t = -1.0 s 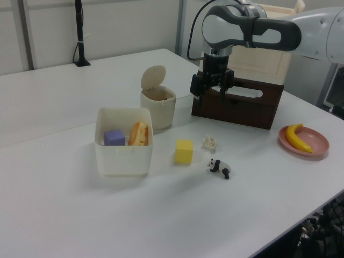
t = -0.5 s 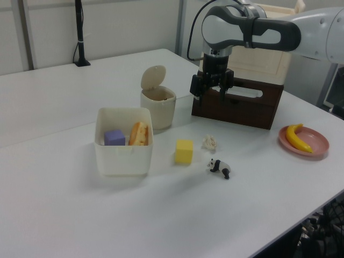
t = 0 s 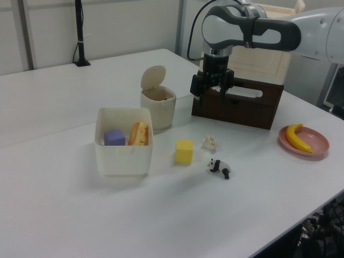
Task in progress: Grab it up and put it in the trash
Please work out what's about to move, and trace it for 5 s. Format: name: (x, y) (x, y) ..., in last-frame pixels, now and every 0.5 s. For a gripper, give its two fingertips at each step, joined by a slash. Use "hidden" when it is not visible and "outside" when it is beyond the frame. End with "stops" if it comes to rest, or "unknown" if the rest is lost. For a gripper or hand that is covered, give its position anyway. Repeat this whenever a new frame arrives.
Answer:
crumpled white paper ball: (210, 142) (210, 142) (210, 142) (210, 142) (210, 143) (209, 137) (200, 112) (183, 82) hidden hidden hidden
gripper: (221, 100)/(200, 105) (219, 99)/(198, 104) (218, 104)/(197, 110) (224, 114)/(206, 121) (218, 132)/(202, 139) (213, 137)/(208, 140) (203, 107)/(203, 107) (186, 80)/(185, 80) (170, 87)/(160, 85) (196, 91)/(173, 90) (218, 94)/(196, 98)

